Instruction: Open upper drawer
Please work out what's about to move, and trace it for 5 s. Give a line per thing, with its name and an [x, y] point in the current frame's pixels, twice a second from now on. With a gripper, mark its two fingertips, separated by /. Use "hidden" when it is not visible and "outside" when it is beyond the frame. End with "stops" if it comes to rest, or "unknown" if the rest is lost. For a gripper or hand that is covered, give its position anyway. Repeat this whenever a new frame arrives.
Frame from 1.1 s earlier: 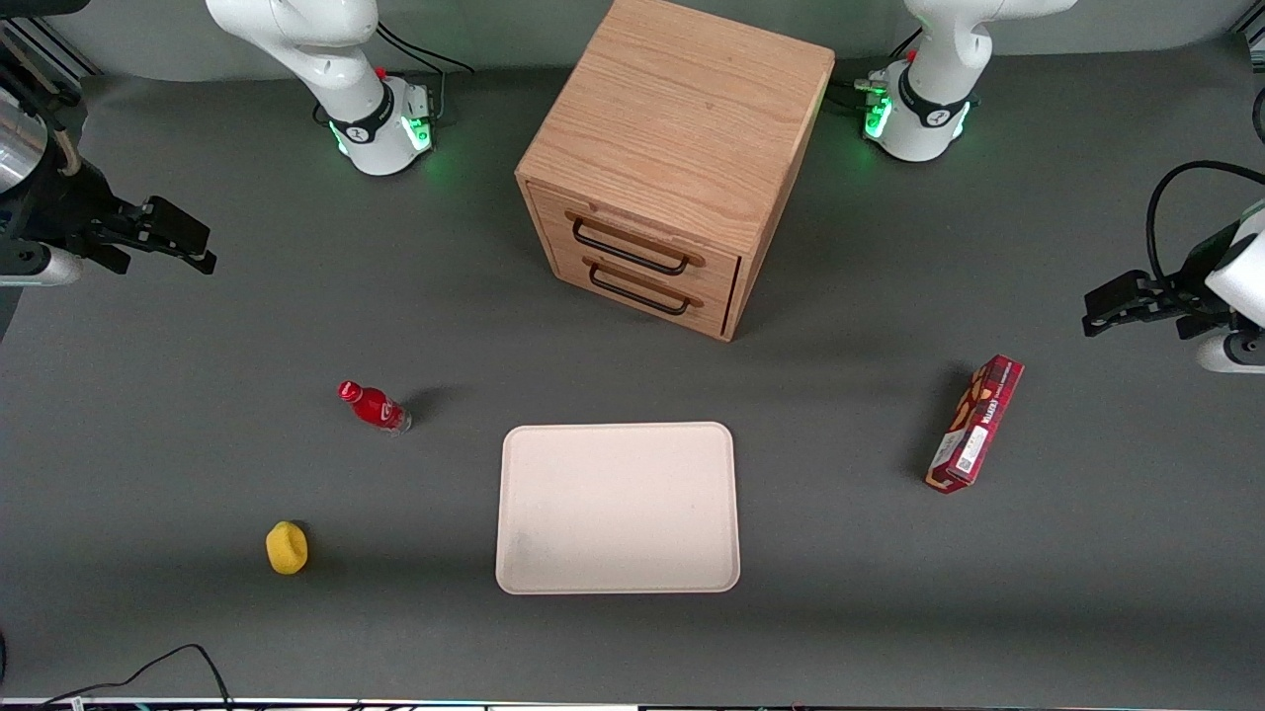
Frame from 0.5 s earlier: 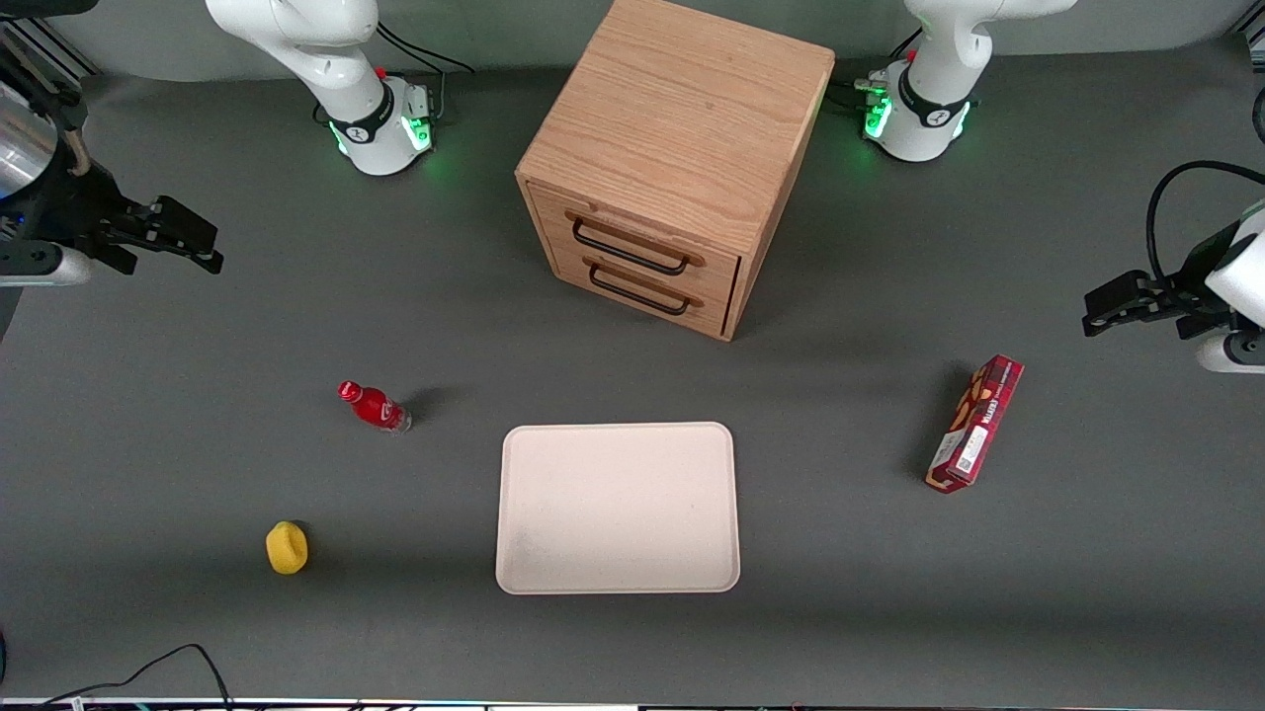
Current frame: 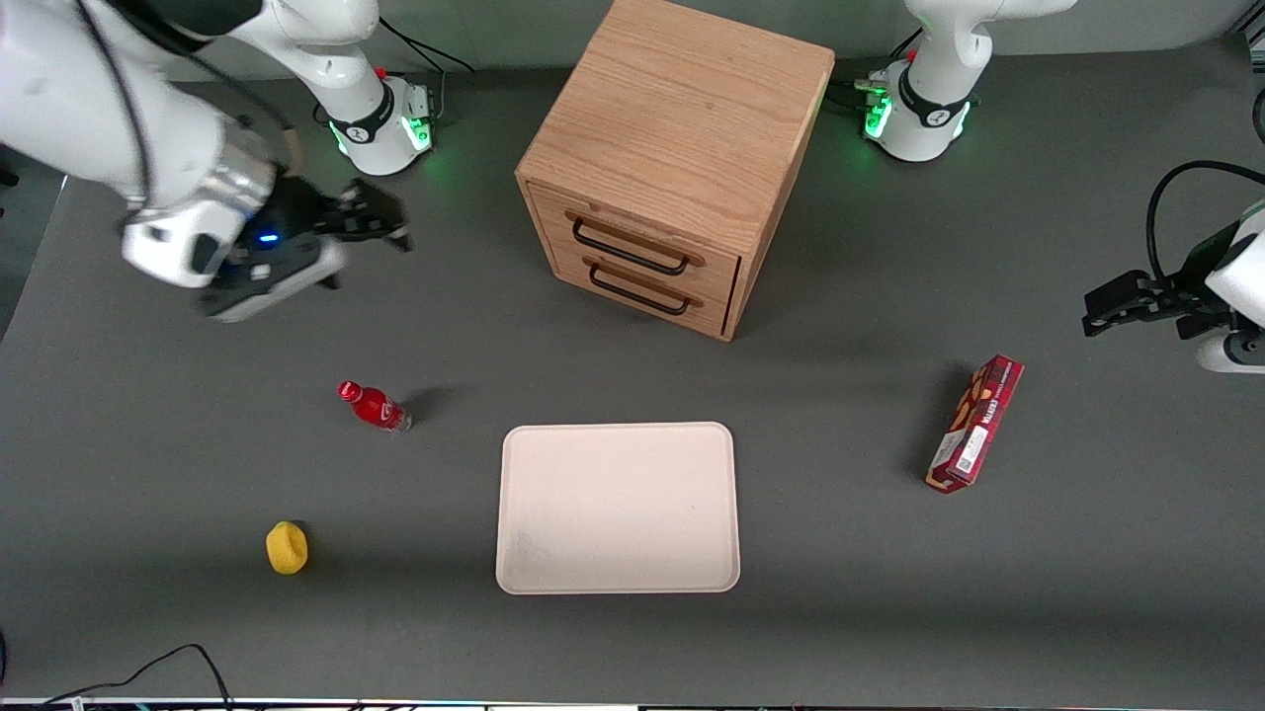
upper wooden drawer with black handle: [668, 164] [668, 164] [668, 164] [668, 164] [668, 164] [665, 170] [651, 201] [635, 231] [622, 261] [606, 294] [602, 304]
gripper: [339, 281]/[406, 246] [508, 286]/[545, 222] [571, 294]/[596, 229] [604, 303]/[625, 243] [610, 312]/[629, 253] [615, 318]/[633, 259] [590, 359]/[608, 300] [566, 389]/[586, 329] [537, 419]/[563, 360] [504, 451]/[535, 392] [489, 465]/[523, 406]

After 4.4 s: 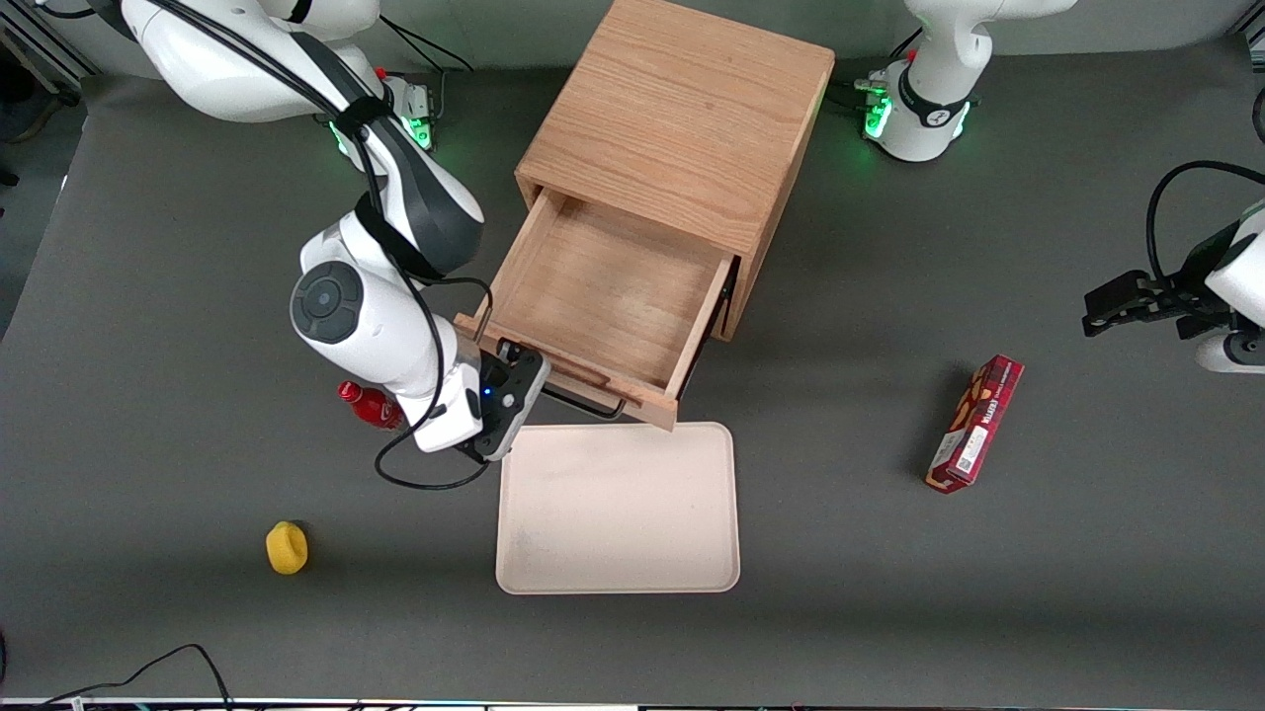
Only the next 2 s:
upper wooden drawer with black handle: [607, 292] [602, 303] [598, 313] stops
gripper: [508, 447]/[539, 388] [490, 465]/[523, 406] [483, 474]/[520, 414] [416, 444]/[471, 391] [199, 300]/[273, 280]

